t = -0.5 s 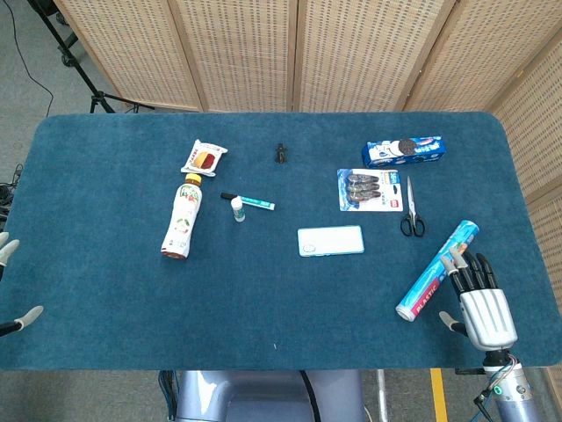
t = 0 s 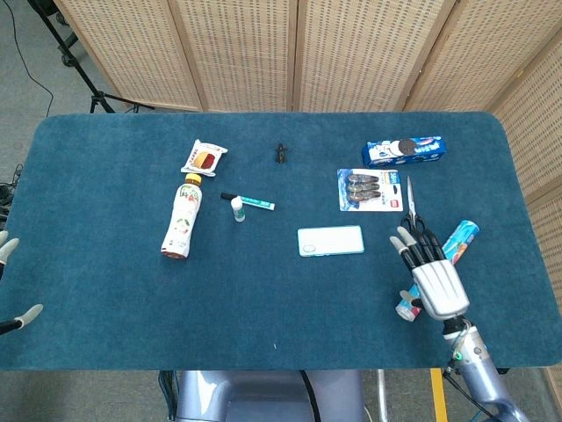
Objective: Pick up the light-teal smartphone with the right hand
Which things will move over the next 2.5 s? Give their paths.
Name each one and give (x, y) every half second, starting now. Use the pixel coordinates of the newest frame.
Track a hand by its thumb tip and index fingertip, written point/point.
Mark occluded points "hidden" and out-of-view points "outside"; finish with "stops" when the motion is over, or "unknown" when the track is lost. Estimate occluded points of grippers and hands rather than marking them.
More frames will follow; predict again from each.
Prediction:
light-teal smartphone: (330, 241) (330, 241) (330, 241) (330, 239) (330, 230) (332, 222)
right robot hand: (402, 293)/(392, 238) (346, 268)/(329, 231) (333, 259)/(314, 226) (335, 254)/(317, 225) (335, 241)/(322, 223) (335, 228)/(323, 210)

